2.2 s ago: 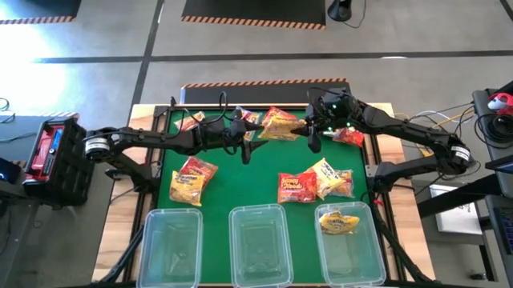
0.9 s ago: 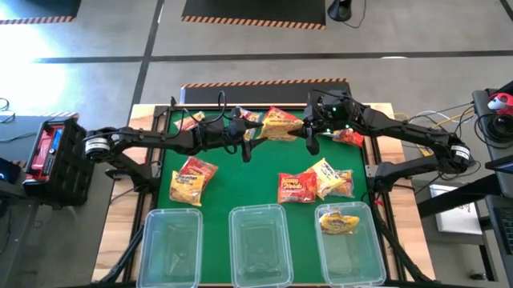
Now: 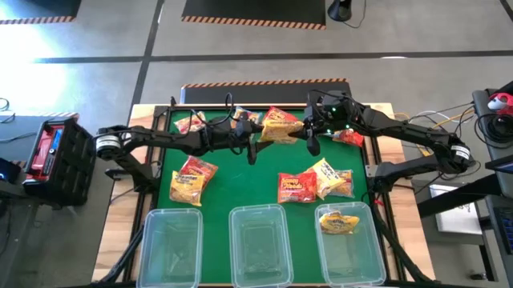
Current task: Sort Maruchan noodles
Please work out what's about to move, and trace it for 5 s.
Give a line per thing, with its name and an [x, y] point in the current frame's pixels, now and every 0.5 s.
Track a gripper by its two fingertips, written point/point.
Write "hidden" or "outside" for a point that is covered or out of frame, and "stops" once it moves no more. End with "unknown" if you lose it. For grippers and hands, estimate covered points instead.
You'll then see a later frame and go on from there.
yellow noodle packet with barcode: [281, 131] [281, 131] [282, 132] [280, 118] [278, 102] [277, 87] [277, 75] [277, 77] [278, 79] stops
robot's left gripper: [271, 130]/[274, 141] [272, 132]/[273, 138] [272, 135]/[273, 141] [271, 122]/[273, 128] [272, 92]/[274, 98] [269, 72]/[270, 78] [274, 84]/[275, 91] [274, 85]/[274, 92] [275, 87]/[275, 95] [275, 90]/[276, 97] [278, 91]/[279, 102]
robot's right gripper: [289, 134]/[289, 131] [289, 134]/[289, 131] [296, 132]/[297, 127] [312, 130]/[315, 124] [319, 118]/[322, 114] [308, 99]/[308, 93] [292, 100]/[293, 87] [282, 102]/[281, 86] [279, 97]/[277, 82] [279, 95]/[278, 87] [280, 94]/[279, 87]

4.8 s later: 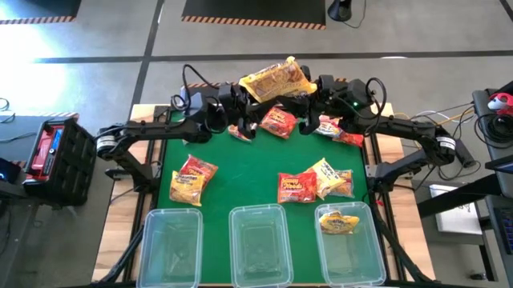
yellow noodle packet with barcode: [278, 81] [288, 87] [304, 110] [320, 147] [336, 184] [346, 209] [347, 217] [347, 225] [345, 231] [343, 237] [341, 243]
robot's left gripper: [277, 90]/[277, 99] [277, 90]/[279, 102] [274, 89]/[276, 101] [269, 82]/[273, 93] [270, 87]/[274, 96] [270, 93]/[275, 103] [268, 98]/[272, 107] [263, 96]/[266, 105] [264, 98]/[267, 107] [264, 100]/[267, 110] [263, 104]/[267, 114]
robot's right gripper: [279, 95]/[278, 88] [287, 92]/[287, 85] [310, 121]/[311, 116] [336, 168]/[337, 165] [352, 197]/[352, 193] [354, 220]/[355, 215] [360, 233]/[360, 228] [357, 230]/[357, 223] [352, 230]/[351, 224] [350, 229]/[350, 220] [340, 215]/[340, 206]

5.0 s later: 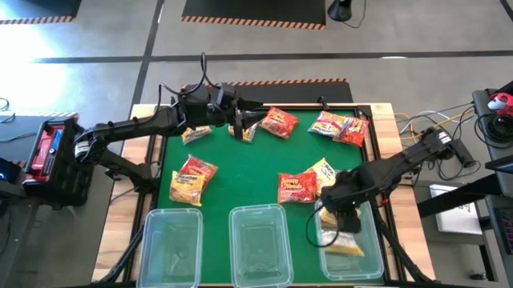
red Saucy Noods packet: [297, 187] [297, 187] [297, 187] [297, 187] [297, 187] [297, 187] [291, 182] [291, 182] [288, 181] [280, 174] [270, 158]
robot's left gripper: [263, 104]/[267, 114] [262, 118]/[268, 124] [271, 141]/[278, 144] [273, 159]/[280, 165] [273, 161]/[280, 166] [267, 160]/[274, 166] [266, 161]/[274, 166] [266, 161]/[274, 166] [266, 161]/[274, 166] [263, 162]/[270, 168] [258, 158]/[266, 164]
robot's right gripper: [340, 215]/[340, 206] [327, 156]/[331, 149] [310, 160]/[314, 153] [301, 169]/[303, 164] [299, 185]/[299, 179] [299, 189]/[298, 183] [291, 170]/[291, 164] [292, 182]/[291, 178] [293, 187]/[293, 183] [277, 173]/[276, 168] [270, 161]/[271, 155]

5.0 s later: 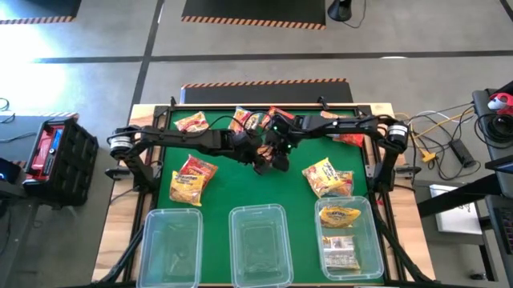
red Saucy Noods packet: [270, 158] [270, 158] [269, 159] [266, 162] [265, 162] [262, 160] [258, 158] stops
robot's left gripper: [258, 158]/[266, 164] [251, 162]/[260, 164] [247, 161]/[257, 162] [248, 167]/[258, 168] [247, 171]/[257, 173] [249, 173]/[258, 175] [249, 173]/[259, 175] [246, 167]/[256, 167] [243, 166]/[253, 165] [238, 170]/[248, 169] [236, 171]/[247, 171]
robot's right gripper: [270, 161]/[271, 155] [281, 161]/[281, 155] [281, 165]/[282, 160] [273, 170]/[274, 165] [272, 162]/[270, 156] [272, 161]/[272, 156] [265, 156]/[268, 153] [263, 159]/[266, 155] [264, 159]/[266, 154] [269, 149]/[271, 144] [265, 151]/[267, 146]

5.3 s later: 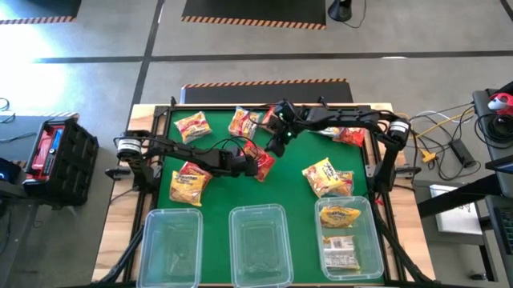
red Saucy Noods packet: [256, 161] [256, 161] [256, 161] [256, 161] [256, 161] [256, 161] [256, 161] [256, 160] [257, 160] [255, 177] [252, 197]
robot's left gripper: [236, 171]/[247, 171] [236, 171]/[247, 171] [236, 171]/[247, 171] [236, 171]/[247, 171] [236, 171]/[246, 171] [237, 171]/[247, 171] [238, 170]/[249, 171] [236, 161]/[246, 163] [217, 154]/[228, 157] stops
robot's right gripper: [265, 150]/[267, 145] [264, 153]/[268, 147] [262, 154]/[266, 147] [261, 154]/[265, 147] [262, 160]/[266, 153] [260, 162]/[263, 156] [261, 159]/[262, 158] [262, 156]/[262, 155] [265, 153]/[265, 152] [264, 178]/[264, 177] [264, 212]/[264, 211]

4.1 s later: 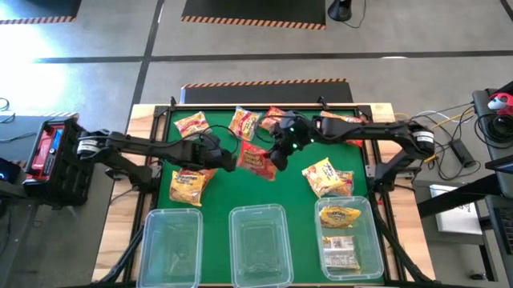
red Saucy Noods packet: [257, 161] [254, 181] [252, 201] [249, 218] [250, 221] [251, 223] [253, 219] [254, 216] [257, 215] [261, 217] [261, 221]
clear plastic bin: [261, 246] [261, 246] [261, 246] [260, 245] [258, 243] [259, 242] [261, 239] [261, 236] [262, 234] [262, 234] [264, 239]
robot's left gripper: [216, 154]/[227, 156] [214, 151]/[225, 155] [215, 151]/[225, 155] [215, 152]/[226, 156] [216, 152]/[226, 157] [222, 154]/[232, 158] [236, 152]/[246, 157] [240, 151]/[249, 156] [240, 152]/[250, 158] [236, 158]/[245, 165] [239, 179]/[247, 188]
robot's right gripper: [265, 157]/[265, 156] [264, 187]/[265, 186] [263, 213]/[263, 212] [256, 213]/[256, 212] [254, 216]/[254, 215] [256, 219]/[256, 218] [258, 214]/[259, 213] [260, 212]/[260, 211] [259, 213]/[261, 208] [260, 194]/[262, 188] [270, 180]/[273, 175]

